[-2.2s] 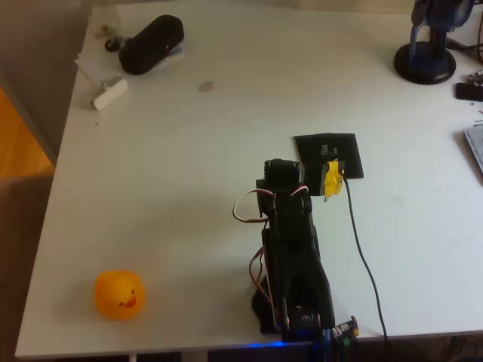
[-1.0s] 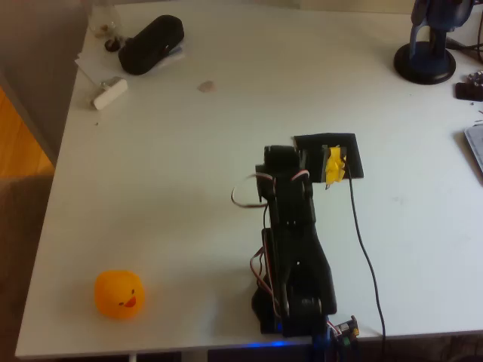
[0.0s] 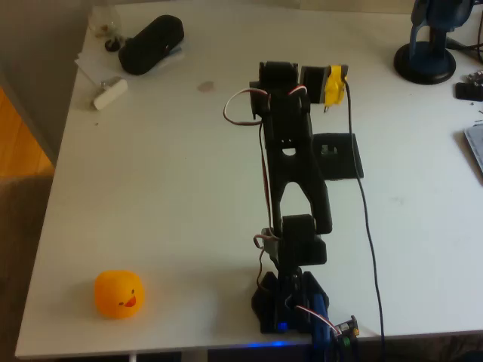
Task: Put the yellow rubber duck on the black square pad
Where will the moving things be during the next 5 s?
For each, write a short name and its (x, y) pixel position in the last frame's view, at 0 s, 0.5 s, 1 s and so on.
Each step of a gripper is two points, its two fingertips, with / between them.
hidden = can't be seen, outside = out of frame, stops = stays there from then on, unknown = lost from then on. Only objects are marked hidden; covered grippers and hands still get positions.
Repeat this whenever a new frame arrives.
gripper: (270, 76)/(270, 76) (220, 60)/(220, 60) (147, 110)/(147, 110) (118, 179)/(118, 178) (117, 227)/(117, 227) (127, 242)/(126, 242) (137, 278)/(134, 279) (147, 275)/(109, 286) (150, 278)/(112, 290) (128, 275)/(87, 284) (135, 278)/(96, 288)

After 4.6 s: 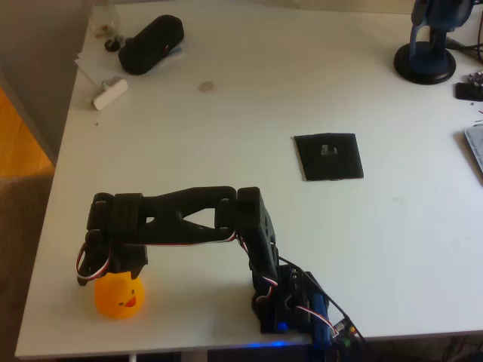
yellow rubber duck: (119, 294) (119, 294) (120, 294) (125, 288) (130, 281) (131, 279) (132, 278) (132, 278) (132, 278) (133, 278) (126, 272)
gripper: (128, 275)/(87, 284) (135, 278)/(96, 288) (139, 288)/(100, 301) (148, 288)/(111, 301) (149, 288)/(131, 294) (142, 278)/(123, 283) (144, 274)/(104, 283) (150, 257)/(111, 262) (147, 268)/(107, 276) (147, 268)/(126, 272) (145, 267)/(125, 271)

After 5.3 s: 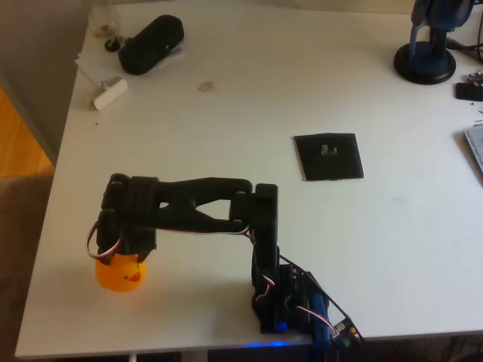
yellow rubber duck: (121, 268) (148, 149) (241, 118) (330, 103) (349, 143) (344, 146) (338, 148) stops
gripper: (135, 259)/(114, 262) (158, 158)/(140, 148) (252, 100)/(244, 84) (328, 106)/(327, 88) (345, 154)/(346, 138) (340, 149)/(341, 135) (330, 151)/(330, 137) (331, 151)/(331, 136) (330, 151)/(330, 125) (303, 159)/(299, 133) (296, 163)/(295, 134)

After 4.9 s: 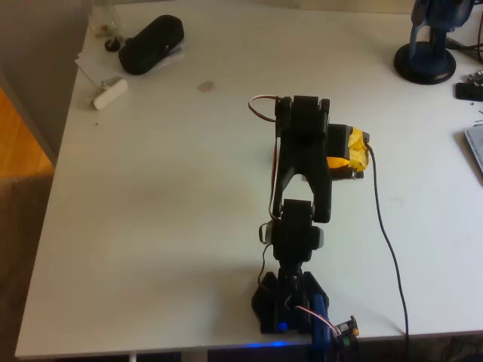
gripper: (300, 162)/(300, 133) (276, 181)/(274, 169) (275, 180)/(274, 169) (275, 179)/(275, 175) (275, 173)/(275, 170) (275, 169)/(275, 165) (275, 169)/(275, 165) (275, 171)/(275, 168) (275, 174)/(275, 170) (275, 173)/(275, 170) (275, 178)/(275, 175)

